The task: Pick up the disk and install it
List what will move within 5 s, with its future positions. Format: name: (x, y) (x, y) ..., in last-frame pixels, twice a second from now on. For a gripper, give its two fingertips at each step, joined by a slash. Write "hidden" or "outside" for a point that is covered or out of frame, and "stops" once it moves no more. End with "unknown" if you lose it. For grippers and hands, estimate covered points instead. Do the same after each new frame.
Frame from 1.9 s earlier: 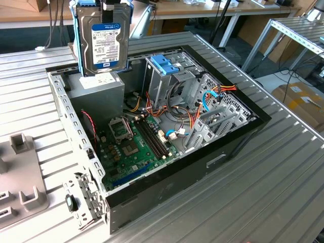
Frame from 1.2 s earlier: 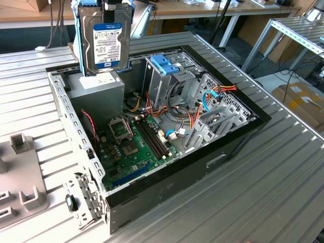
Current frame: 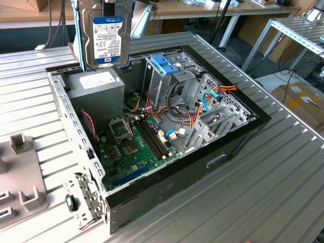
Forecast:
hard disk in blue caddy: (103, 32) (103, 32) (104, 32) (105, 32) (107, 32) (110, 31) (113, 31) (117, 31) (121, 31) (125, 30) (129, 30)
gripper: (106, 10)/(111, 16) (106, 10)/(111, 15) (106, 9)/(111, 15) (107, 9)/(112, 15) (110, 9)/(115, 15) (113, 9)/(118, 15) (116, 9)/(121, 15) (120, 9)/(125, 14) (124, 8)/(129, 14) (128, 8)/(134, 14) (132, 8)/(137, 13)

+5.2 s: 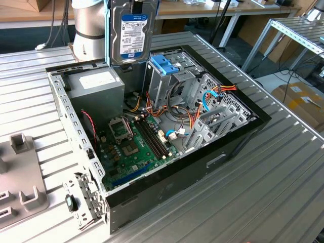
hard disk in blue caddy: (131, 30) (135, 29) (139, 29) (143, 29) (148, 28) (151, 28) (155, 28) (158, 27) (162, 27) (165, 27) (167, 26)
gripper: (133, 8)/(138, 13) (138, 8)/(144, 13) (143, 7)/(148, 13) (146, 7)/(152, 12) (150, 7)/(155, 12) (153, 7)/(159, 12) (157, 7)/(163, 12) (161, 6)/(167, 11) (164, 6)/(170, 11) (167, 6)/(173, 11) (170, 6)/(176, 11)

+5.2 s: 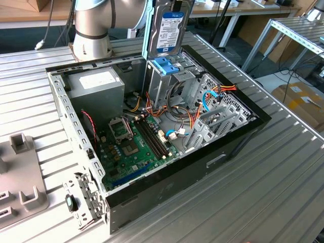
hard disk in blue caddy: (168, 26) (170, 26) (172, 26) (174, 26) (176, 26) (177, 26) (178, 26) (178, 26) (179, 27) stops
gripper: (171, 6)/(177, 11) (173, 6)/(179, 11) (176, 6)/(182, 10) (177, 6)/(183, 10) (179, 6)/(185, 10) (180, 5)/(186, 10) (180, 5)/(186, 10) (181, 6)/(187, 10) (182, 7)/(188, 12) stops

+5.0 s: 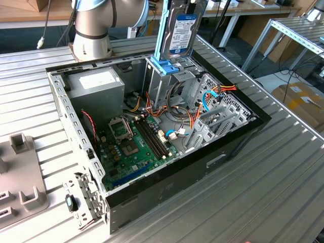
hard disk in blue caddy: (181, 28) (182, 30) (183, 30) (184, 31) (186, 32) (187, 33) (188, 35) (190, 36) (192, 38) (193, 40) (195, 41)
gripper: (184, 8)/(190, 13) (185, 9)/(191, 14) (186, 10)/(193, 15) (187, 11)/(193, 16) (188, 12)/(195, 17) (190, 13)/(197, 18) (192, 15)/(199, 20) (194, 16)/(201, 21) (196, 17)/(203, 23) (198, 19)/(204, 24) (200, 20)/(207, 26)

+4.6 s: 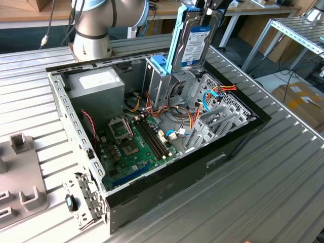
hard disk in blue caddy: (194, 40) (195, 41) (197, 42) (198, 43) (199, 45) (200, 46) (201, 47) (203, 48) (204, 49) (205, 50) (206, 51)
gripper: (198, 19)/(205, 24) (200, 21)/(207, 26) (202, 22)/(209, 28) (204, 24)/(211, 29) (204, 24)/(211, 29) (205, 24)/(212, 30) (206, 25)/(213, 31) (208, 27)/(215, 32) (209, 27)/(216, 33) (209, 28)/(217, 34) (211, 29)/(218, 35)

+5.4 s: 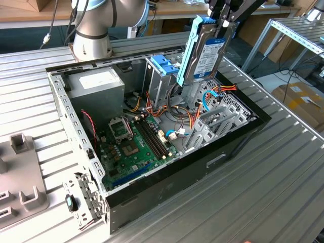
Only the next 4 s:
hard disk in blue caddy: (207, 52) (209, 54) (210, 55) (210, 55) (210, 55) (211, 56) (212, 56) stops
gripper: (212, 30)/(220, 36) (214, 31)/(222, 38) (215, 32)/(223, 39) (216, 33)/(223, 39) (216, 33)/(223, 39) (216, 33)/(224, 39) (217, 34)/(225, 40) (219, 35)/(227, 41) (220, 36)/(229, 43)

